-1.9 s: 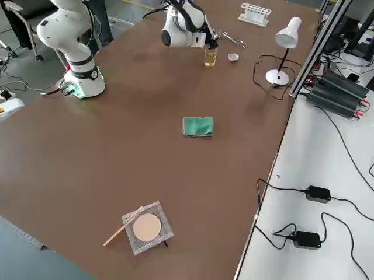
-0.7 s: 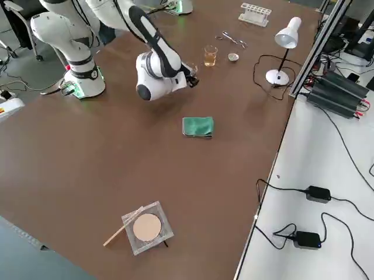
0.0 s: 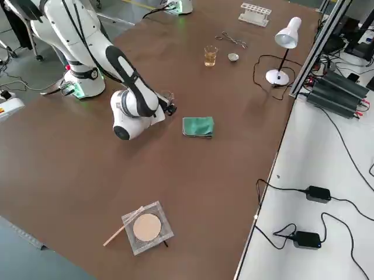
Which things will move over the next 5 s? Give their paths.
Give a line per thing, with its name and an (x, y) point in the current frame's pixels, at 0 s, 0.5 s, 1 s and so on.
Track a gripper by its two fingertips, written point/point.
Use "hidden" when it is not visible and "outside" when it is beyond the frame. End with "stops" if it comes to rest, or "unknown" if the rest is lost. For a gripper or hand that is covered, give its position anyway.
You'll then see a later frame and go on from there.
empty clear glass beaker: (167, 100) (166, 103) (165, 106) (164, 108) (164, 108) stops
robot's right gripper: (173, 101)/(167, 97) (172, 106)/(166, 102) (172, 107)/(165, 104) (170, 108)/(164, 106) (170, 108)/(164, 105) (170, 109)/(163, 105) (171, 109)/(163, 105) (172, 110)/(161, 105) (173, 110)/(158, 104) (173, 108)/(158, 101) (172, 105)/(156, 99)

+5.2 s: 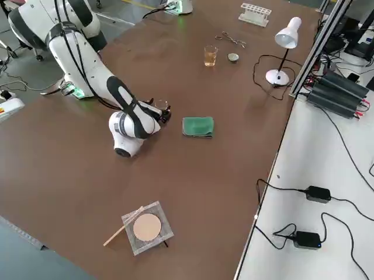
robot's right gripper: (169, 107)/(154, 100) (165, 107)/(150, 100) (166, 106)/(150, 99) (169, 105)/(152, 98) (172, 101)/(155, 92) (186, 90)/(170, 78) (201, 87)/(188, 71) (205, 87)/(197, 65) (197, 86)/(197, 64) (200, 72)/(205, 52) (200, 57)/(208, 40)

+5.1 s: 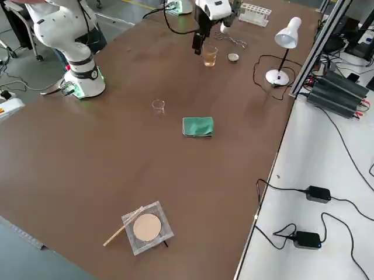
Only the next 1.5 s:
robot's right gripper: (198, 53)/(206, 37) (188, 54)/(199, 39) (178, 42)/(192, 29) (173, 42)/(187, 28)

